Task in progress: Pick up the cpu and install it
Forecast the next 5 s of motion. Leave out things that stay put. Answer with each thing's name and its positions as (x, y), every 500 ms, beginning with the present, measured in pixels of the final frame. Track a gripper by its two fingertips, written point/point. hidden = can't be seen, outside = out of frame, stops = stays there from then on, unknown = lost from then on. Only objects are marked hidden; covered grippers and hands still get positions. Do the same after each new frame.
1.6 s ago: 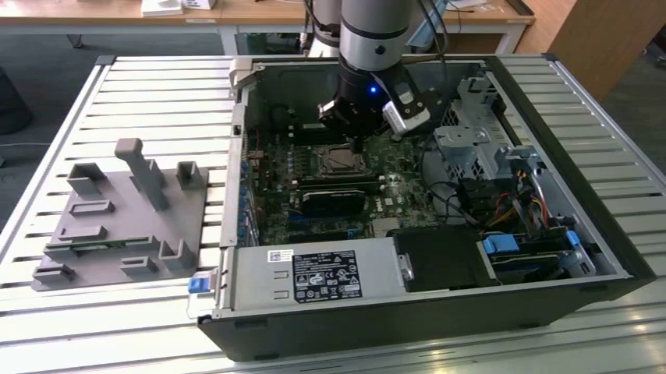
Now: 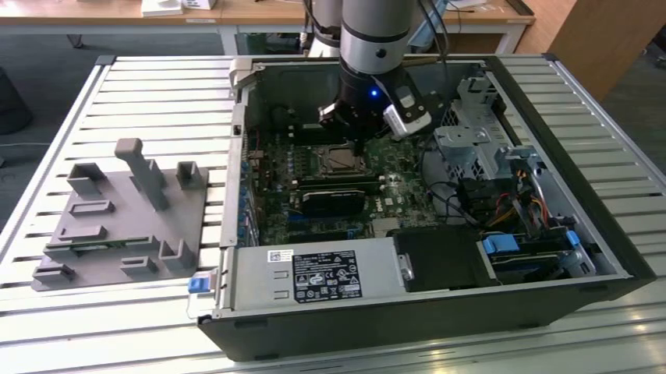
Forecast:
metal CPU socket lever: (356, 159) (356, 159) (356, 159) (355, 159) (351, 160) (348, 161) (346, 162) (346, 163) (345, 164) stops
gripper: (357, 161)/(357, 161) (358, 163)/(357, 163) (354, 162)/(354, 162) (353, 166)/(353, 166) (347, 168)/(347, 168) (343, 170)/(342, 170) (342, 172)/(342, 172) (342, 173)/(341, 173) (339, 174)/(339, 174) (337, 177)/(337, 177) (337, 180)/(336, 180)

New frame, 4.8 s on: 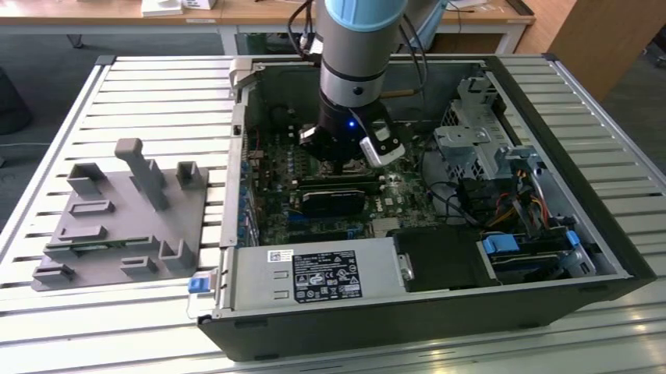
gripper: (337, 179)/(337, 179) (336, 181)/(336, 181) (335, 184)/(334, 184) (331, 184)/(331, 184) (328, 183)/(328, 183) (325, 183)/(325, 183) (324, 182)/(323, 182) (322, 180)/(321, 180) stops

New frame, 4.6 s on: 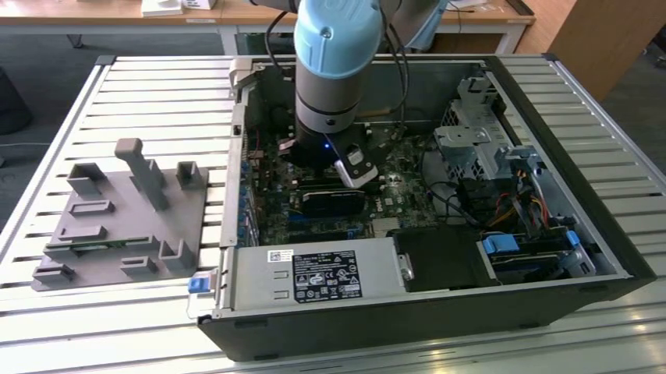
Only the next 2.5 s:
gripper: (318, 181)/(317, 181) (317, 181)/(317, 181) (317, 179)/(317, 180) (317, 175)/(317, 175) (317, 172)/(317, 172) (317, 167)/(317, 167)

